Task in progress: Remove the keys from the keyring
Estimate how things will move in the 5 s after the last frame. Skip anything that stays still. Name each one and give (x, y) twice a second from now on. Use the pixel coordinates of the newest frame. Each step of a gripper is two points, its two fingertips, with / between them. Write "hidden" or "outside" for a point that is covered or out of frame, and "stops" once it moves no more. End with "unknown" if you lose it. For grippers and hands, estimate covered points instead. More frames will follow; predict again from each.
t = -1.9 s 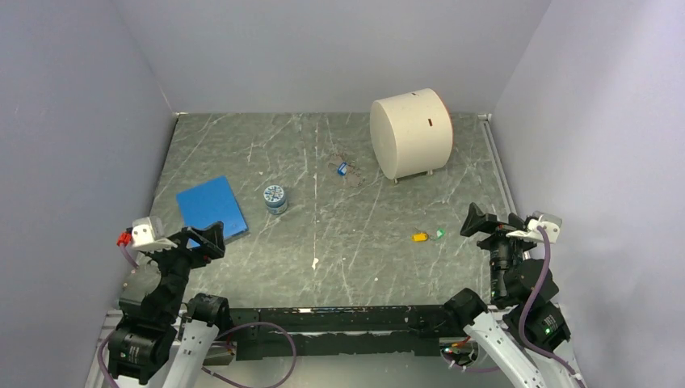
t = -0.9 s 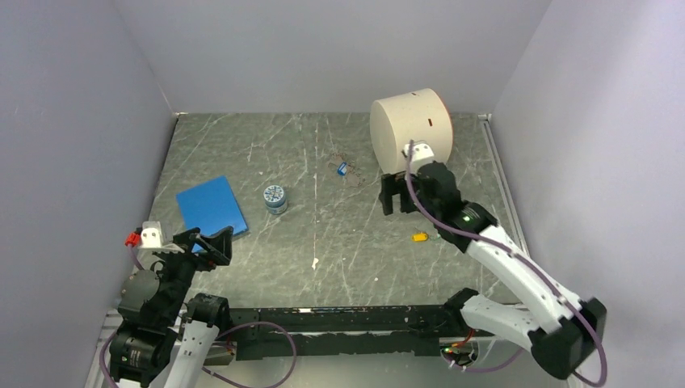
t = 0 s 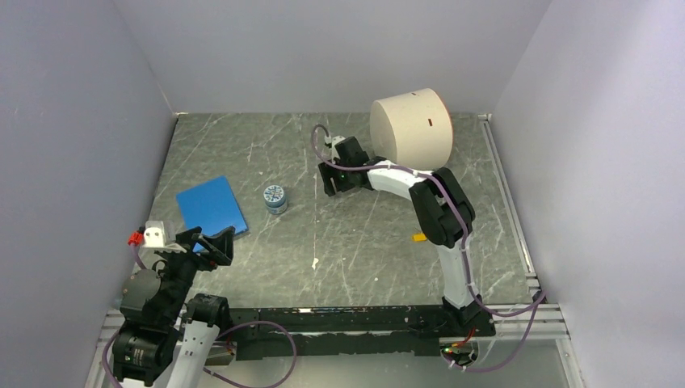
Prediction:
metal keyring with blue-tagged keys: hidden hidden hidden (346, 171) hidden (346, 171) hidden hidden hidden (335, 248) (335, 248)
robot's left gripper: (201, 226)/(232, 226) (201, 226)/(232, 226) (203, 226)/(233, 226) (202, 226)/(233, 226) (203, 226)/(234, 226) (204, 226)/(235, 227) (204, 226)/(235, 227) (204, 225)/(235, 226) (206, 225)/(237, 226) (218, 221)/(247, 225) (256, 214)/(278, 217)
robot's right gripper: (326, 191)/(342, 185) (326, 188)/(338, 183) (327, 203)/(338, 198) (330, 235)/(341, 228) (335, 198)/(349, 191) (333, 183)/(345, 178) (333, 186)/(342, 181) (338, 207)/(346, 203) (320, 252)/(329, 247) (323, 253)/(337, 244) (355, 230)/(373, 222)

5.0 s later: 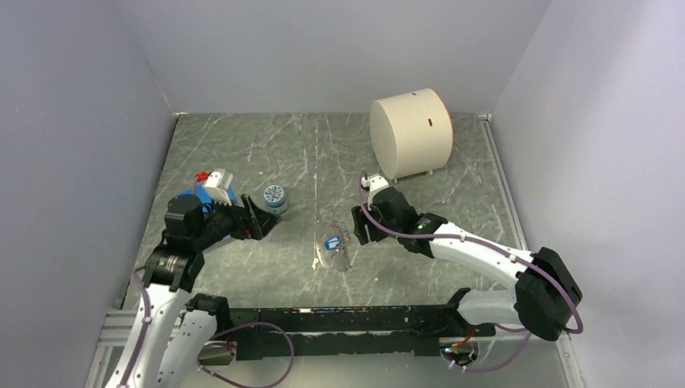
robot's left gripper: (258, 213)/(280, 217) (298, 231)/(318, 236) (301, 246)/(323, 250) (306, 248)/(327, 253) (313, 247)/(329, 251) (324, 248)/(329, 249) (328, 249)/(331, 249) (328, 250)/(330, 250) (321, 252)/(326, 252) (302, 247)/(309, 247) (293, 247)/(300, 246)
robot's right gripper: (356, 231)/(373, 223) (345, 242)/(361, 232) (335, 241)/(351, 230) (351, 233)/(359, 228) (352, 236)/(362, 230) (338, 236)/(350, 227) (343, 235)/(355, 228) (359, 224)/(370, 221) (343, 236)/(352, 228) (331, 250)/(340, 232) (329, 249)/(334, 235)

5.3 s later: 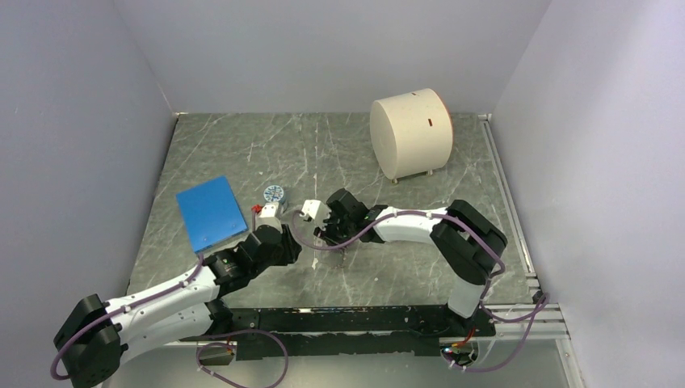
robot's left gripper: (292, 247)/(300, 247) (292, 249)/(300, 249) (304, 249)/(312, 249) (318, 245)/(326, 246) (325, 250)/(331, 250) (321, 251)/(327, 251) (317, 251)/(324, 252) (316, 250)/(323, 251) (313, 246)/(320, 247) (308, 246)/(315, 247) (305, 247)/(312, 248)
robot's right gripper: (328, 244)/(330, 237) (329, 242)/(329, 242) (333, 238)/(337, 231) (339, 233)/(346, 224) (344, 224)/(346, 222) (352, 221)/(352, 221) (351, 219)/(351, 219) (340, 236)/(347, 228) (339, 246)/(347, 232) (338, 244)/(342, 234) (338, 250)/(341, 241)

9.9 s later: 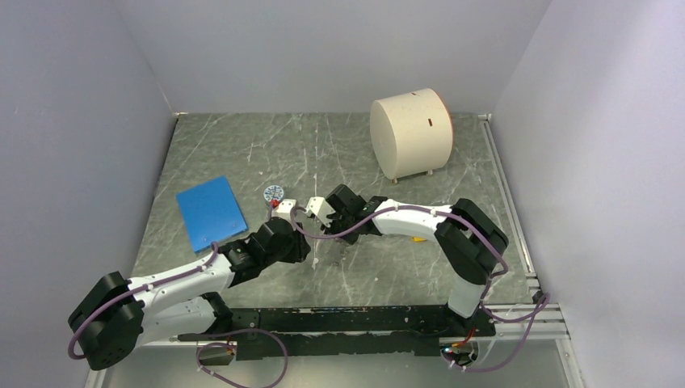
metal keyring with blue-tagged keys: (331, 244) (331, 244) (322, 241) (322, 232) (329, 220) (330, 225) (329, 229) stops
robot's left gripper: (301, 247)/(309, 248) (301, 247)/(309, 248) (304, 242)/(313, 243) (307, 241)/(316, 243) (315, 226)/(324, 229) (315, 224)/(324, 228) (313, 223)/(323, 227) (312, 224)/(321, 227) (312, 228)/(322, 231) (319, 232)/(325, 234) (338, 247)/(343, 252)
robot's right gripper: (341, 239)/(343, 236) (340, 237)/(340, 237) (330, 226)/(330, 226) (327, 219)/(327, 219) (333, 206)/(333, 206) (335, 208)/(335, 208) (328, 214)/(328, 214) (321, 223)/(321, 223) stops

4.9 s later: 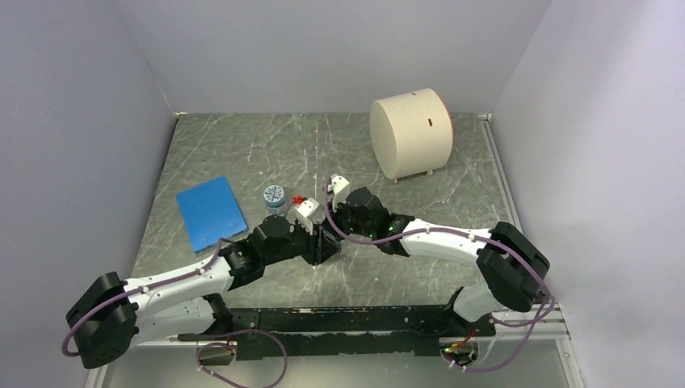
robot's left gripper: (335, 243)/(340, 248) (333, 245)/(340, 251) (316, 237)/(324, 240) (317, 233)/(319, 234) (315, 229)/(320, 231) (319, 232)/(324, 234) stops

